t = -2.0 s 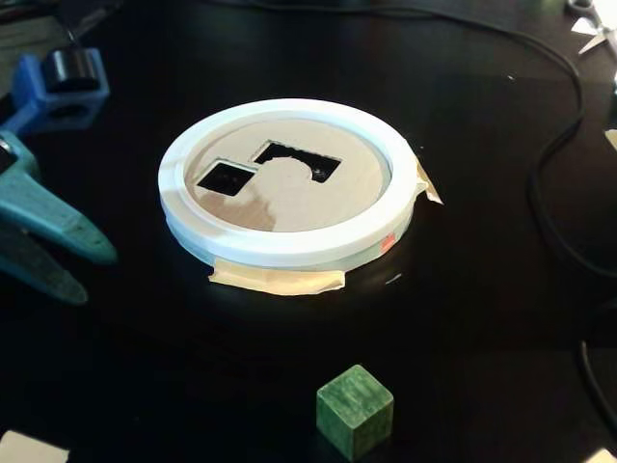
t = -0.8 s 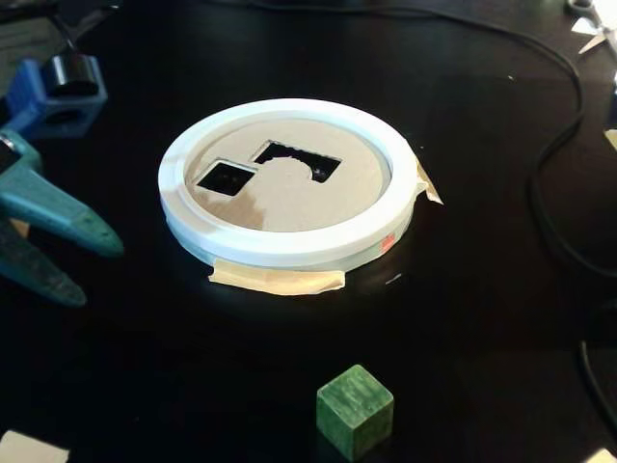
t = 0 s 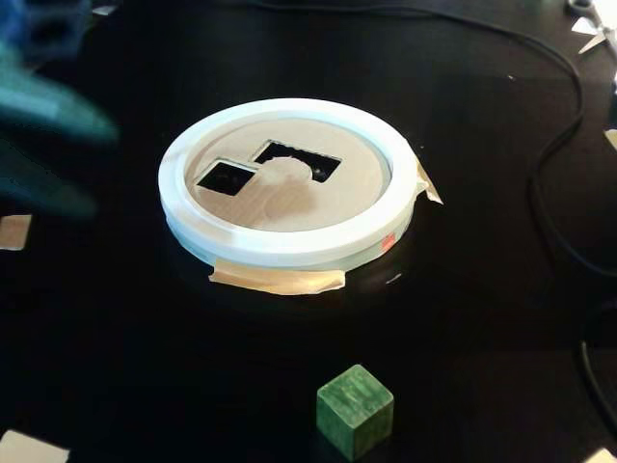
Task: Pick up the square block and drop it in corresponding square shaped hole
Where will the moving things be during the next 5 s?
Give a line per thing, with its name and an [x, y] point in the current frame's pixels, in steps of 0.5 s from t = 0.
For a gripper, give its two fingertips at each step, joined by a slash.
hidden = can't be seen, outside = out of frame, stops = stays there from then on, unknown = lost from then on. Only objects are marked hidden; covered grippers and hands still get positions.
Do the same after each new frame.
green wooden cube: [355, 412] [355, 412] [355, 412] [355, 412] [355, 412] [355, 412] [344, 397] [334, 374] [328, 329] [300, 212] [271, 95]
gripper: [113, 205]/[131, 142] [230, 187]/[283, 155] [317, 300]/[383, 314] [328, 365]/[399, 403] [315, 402]/[382, 450] [317, 399]/[384, 446] [319, 394]/[365, 425] [322, 386]/[349, 403] [314, 338]/[342, 353] [270, 115]/[298, 118] [246, 68]/[274, 69]

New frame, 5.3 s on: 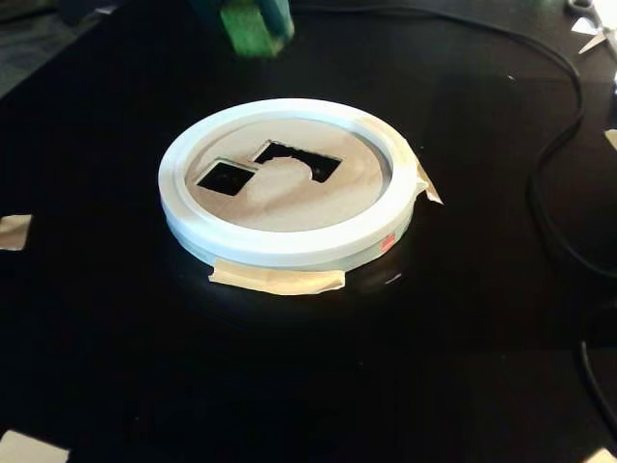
green wooden cube: [255, 25] [237, 52] [225, 87] [226, 141] [222, 167] [224, 174] stops
gripper: [245, 33]/[273, 31] [164, 44]/[191, 43] [232, 101]/[257, 99] [219, 159]/[245, 160] [211, 178]/[236, 180] [202, 165]/[264, 169] [180, 117]/[245, 117] [93, 184]/[137, 171] [68, 282]/[97, 250] [69, 326]/[110, 306] [69, 325]/[111, 305]

